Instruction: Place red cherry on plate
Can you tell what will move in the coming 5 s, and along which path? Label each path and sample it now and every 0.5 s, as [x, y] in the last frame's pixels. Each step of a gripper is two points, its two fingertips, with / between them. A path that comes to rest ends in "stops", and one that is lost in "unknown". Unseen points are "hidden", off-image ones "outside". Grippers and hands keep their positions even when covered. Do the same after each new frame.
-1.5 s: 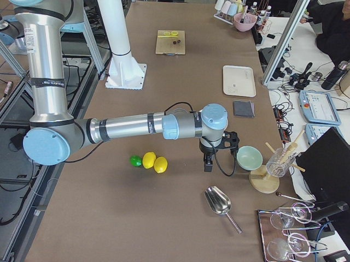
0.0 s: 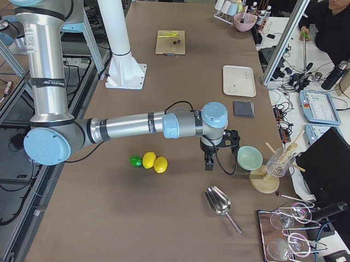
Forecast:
round white plate: hidden hidden hidden hidden [212, 121] [212, 121] [211, 121] [211, 119] [210, 115] [211, 105] [211, 96]
robot's left gripper: outside outside outside outside outside/[207, 2] [211, 1]/[208, 6] stops
robot's right gripper: [207, 149]/[208, 167] [207, 148]/[208, 167] [208, 148]/[208, 166] [211, 143]/[212, 160] [213, 143]/[215, 160] [211, 132]/[213, 146] [207, 127]/[209, 139] [207, 131]/[208, 136] [211, 129]/[211, 130] [213, 123]/[213, 123] [212, 101]/[212, 102]

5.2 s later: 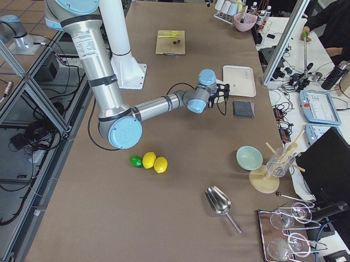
round white plate: [211, 91] [197, 74] [194, 74] [193, 75] stops
robot's left gripper: [211, 1]/[208, 5] [211, 1]/[208, 5] [212, 1]/[208, 5] [213, 1]/[209, 5] [210, 11]/[207, 14] [197, 25]/[195, 30] [185, 32]/[184, 37] [180, 36]/[179, 41] [179, 38]/[178, 42] stops
robot's right gripper: [207, 92]/[207, 92] [196, 82]/[196, 83] [192, 83]/[192, 84] [193, 81]/[193, 85] [201, 76]/[200, 87] [209, 85]/[209, 97] [211, 88]/[211, 100] stops

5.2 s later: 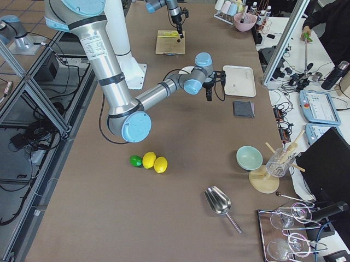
dark red cherry: [179, 40] [188, 45] [188, 58] [187, 72] [187, 75] stops
dark red cherry: [182, 39] [192, 44] [192, 57] [192, 72] [192, 74] stops
robot's left gripper: [181, 37]/[181, 37] [191, 39]/[191, 39] [190, 55]/[191, 56] [191, 69]/[191, 70] [194, 64]/[194, 68] [202, 45]/[201, 53] [216, 22]/[212, 30] [219, 5]/[217, 12] outside/[212, 4] outside outside
robot's right gripper: [210, 88]/[210, 100] [210, 89]/[210, 100] [211, 90]/[211, 101] [211, 90]/[211, 102] [214, 90]/[213, 102] [218, 103]/[218, 116] [219, 136]/[221, 151] [216, 173]/[219, 192] [212, 182]/[215, 202] [212, 168]/[213, 188] [209, 168]/[210, 188]

